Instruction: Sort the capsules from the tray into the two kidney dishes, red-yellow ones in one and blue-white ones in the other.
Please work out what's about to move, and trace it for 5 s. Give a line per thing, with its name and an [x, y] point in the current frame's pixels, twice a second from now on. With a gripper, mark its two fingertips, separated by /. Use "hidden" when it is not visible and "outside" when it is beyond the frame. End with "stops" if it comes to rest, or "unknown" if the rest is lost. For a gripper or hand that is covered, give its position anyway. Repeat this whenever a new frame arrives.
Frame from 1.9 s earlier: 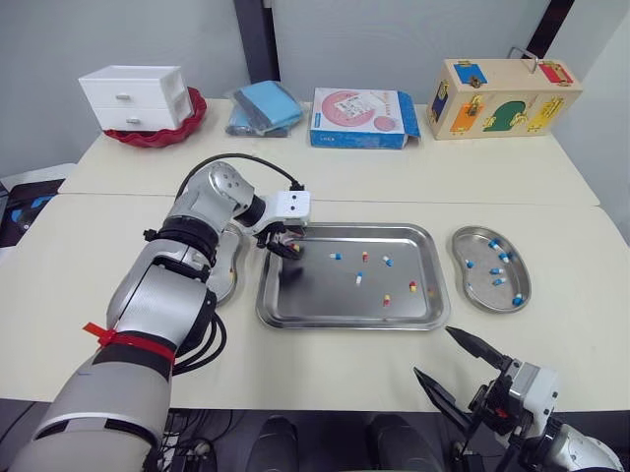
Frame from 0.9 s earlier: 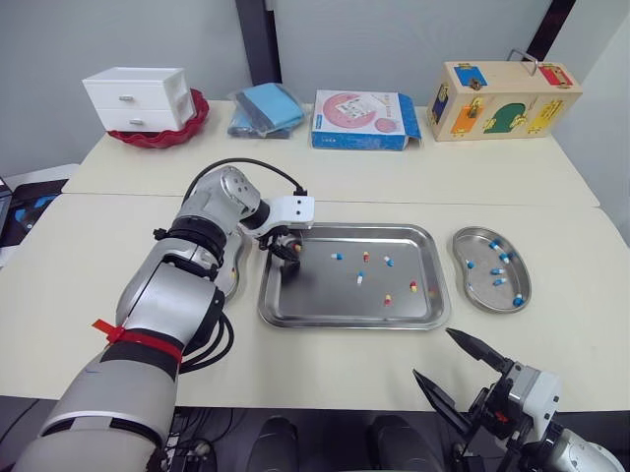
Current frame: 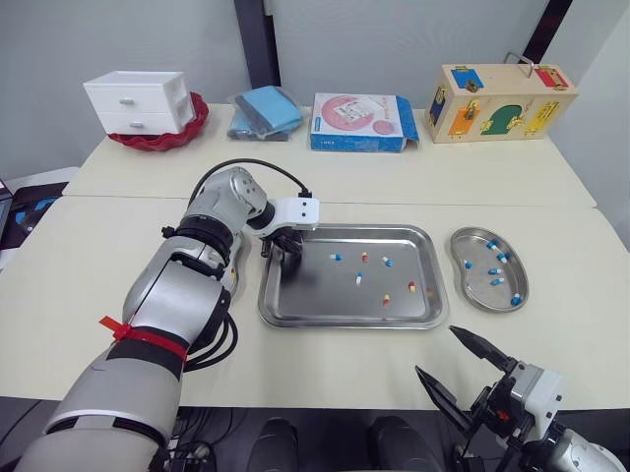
left gripper: [299, 246]/[299, 252] [297, 245]/[296, 250] [295, 245]/[294, 249] [292, 243]/[291, 247] [282, 236]/[280, 241] [244, 227]/[242, 233] [211, 237]/[209, 242] [209, 251]/[207, 256] [181, 263]/[188, 271] [136, 277]/[157, 292] [91, 292]/[126, 312]
right gripper: [449, 325]/[414, 365] [450, 324]/[415, 362] [450, 323]/[415, 362] [445, 324]/[412, 365] [436, 325]/[408, 370] [429, 323]/[405, 371] [428, 313]/[409, 362] [431, 311]/[413, 359] [460, 312]/[439, 355] [506, 310]/[483, 347] [552, 308]/[526, 339]

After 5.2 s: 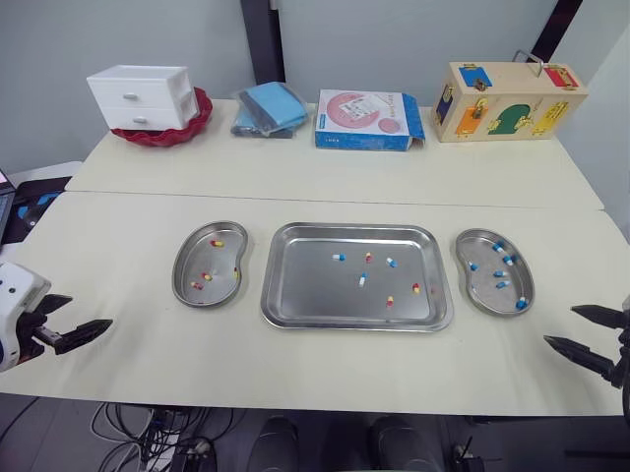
blue-white capsule: [339, 257] [338, 257] [337, 257] [336, 257] [335, 257] [333, 257] [332, 258] [389, 247] [500, 270] [507, 286] [503, 286]
left gripper: [73, 298]/[113, 321] [93, 297]/[131, 324] [129, 303]/[166, 336] [176, 315]/[212, 353] [222, 326]/[259, 371] [222, 323]/[259, 367] [221, 319]/[260, 363] [239, 319]/[273, 370] [264, 322]/[291, 383] [267, 324]/[291, 386] [215, 305]/[247, 351]
right gripper: [570, 308]/[543, 336] [572, 303]/[548, 333] [519, 287]/[499, 316] [428, 263]/[415, 290] [338, 239]/[330, 264] [335, 245]/[330, 263] [333, 251]/[330, 262] [390, 244]/[389, 251] [500, 264]/[497, 270] [516, 273]/[507, 283] [542, 278]/[518, 306]

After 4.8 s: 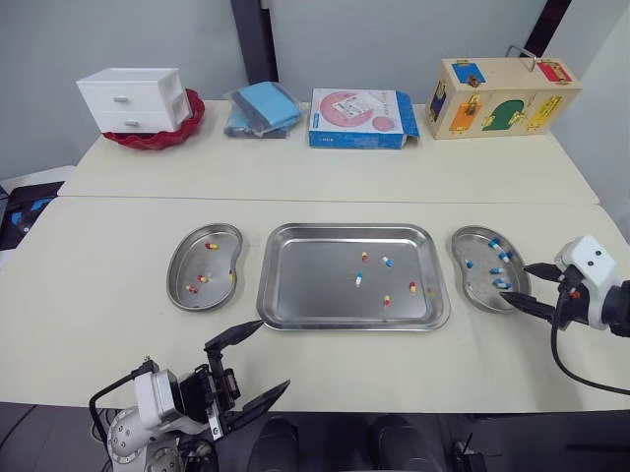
blue-white capsule: [358, 279] [357, 279] [359, 279] [357, 279] [362, 280] [363, 279] [367, 282] [370, 285] stops
left gripper: [264, 321]/[289, 380] [142, 281]/[184, 308] [73, 280]/[119, 300] [132, 282]/[170, 313] [238, 310]/[269, 358] [258, 323]/[288, 379] [258, 317]/[289, 372] [258, 312]/[290, 366] [258, 307]/[291, 360] stops
right gripper: [523, 267]/[499, 293] [570, 295]/[547, 325] [576, 294]/[554, 327] [539, 275]/[522, 315] [426, 255]/[412, 296] [361, 263]/[349, 289] [362, 263]/[352, 284] [362, 264]/[355, 279] [362, 265]/[357, 274] [368, 269]/[364, 287] [372, 281]/[369, 288]

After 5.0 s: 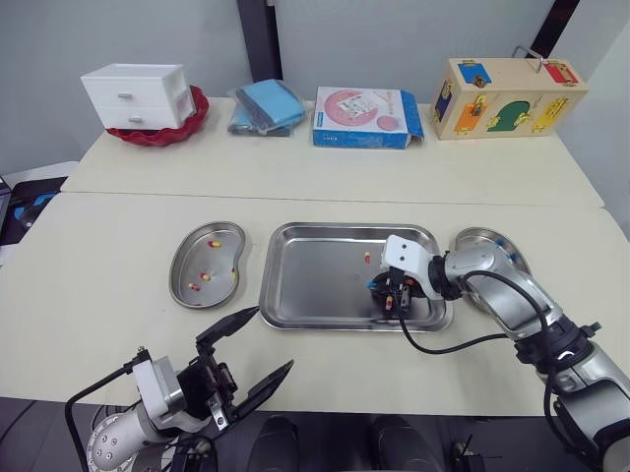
blue-white capsule: [374, 285] [387, 264] [502, 284] [504, 283] hidden [512, 309] [509, 307] [507, 306] [509, 307] stops
left gripper: [260, 306]/[294, 360] [264, 309]/[296, 365] [270, 312]/[292, 382] [267, 305]/[287, 375] [269, 300]/[289, 371] [194, 276]/[232, 312] [84, 291]/[129, 314] [100, 296]/[139, 320] [180, 275]/[208, 305] [261, 254]/[277, 290] [330, 239]/[337, 278]
right gripper: [372, 281]/[369, 288] [385, 261]/[384, 266] [501, 282]/[499, 288] [503, 281]/[501, 286] [513, 268]/[488, 298] [536, 286]/[516, 322] [570, 304]/[551, 340] [568, 310]/[547, 346] [533, 314]/[511, 353] [498, 319]/[475, 361] [470, 323]/[445, 367]

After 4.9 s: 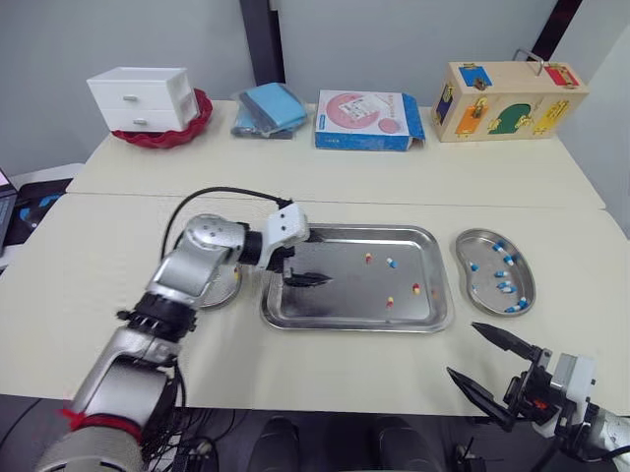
left gripper: [325, 237]/[332, 278] [353, 246]/[358, 276] [371, 251]/[375, 274] [372, 253]/[376, 270] [372, 255]/[376, 267] [373, 257]/[375, 266] [366, 256]/[367, 262] [320, 247]/[320, 252] [232, 248]/[232, 253] [197, 250]/[195, 255] [191, 249]/[203, 257]
right gripper: [471, 323]/[446, 367] [470, 324]/[443, 366] [470, 324]/[441, 365] [471, 324]/[440, 364] [472, 324]/[440, 362] [473, 323]/[440, 362] [471, 323]/[439, 364] [459, 327]/[434, 376] [447, 323]/[435, 381] [445, 316]/[435, 373] [444, 316]/[434, 370]

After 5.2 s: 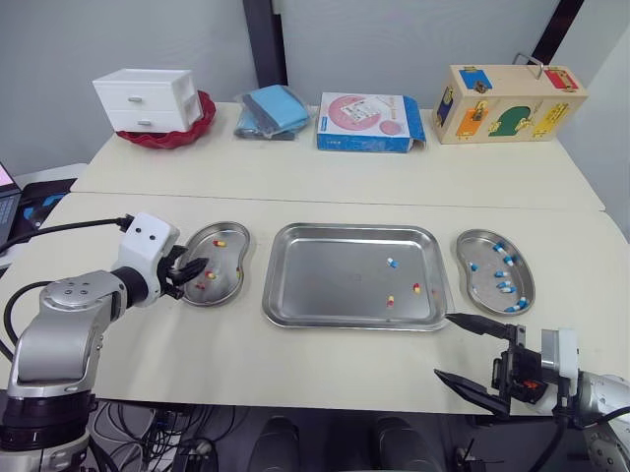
left gripper: [187, 248]/[209, 259] [179, 241]/[219, 262] [115, 261]/[157, 284] [55, 285]/[99, 307] [68, 291]/[109, 315] [260, 250]/[280, 287] [356, 256]/[361, 298] [386, 274]/[387, 311] [394, 287]/[394, 313] [395, 291]/[395, 311] [395, 295]/[395, 308]
right gripper: [444, 315]/[433, 369] [446, 318]/[434, 370] [524, 300]/[504, 337] [577, 313]/[554, 342] [556, 308]/[535, 341] [459, 324]/[446, 375] [450, 324]/[429, 369] [456, 317]/[428, 357] stops

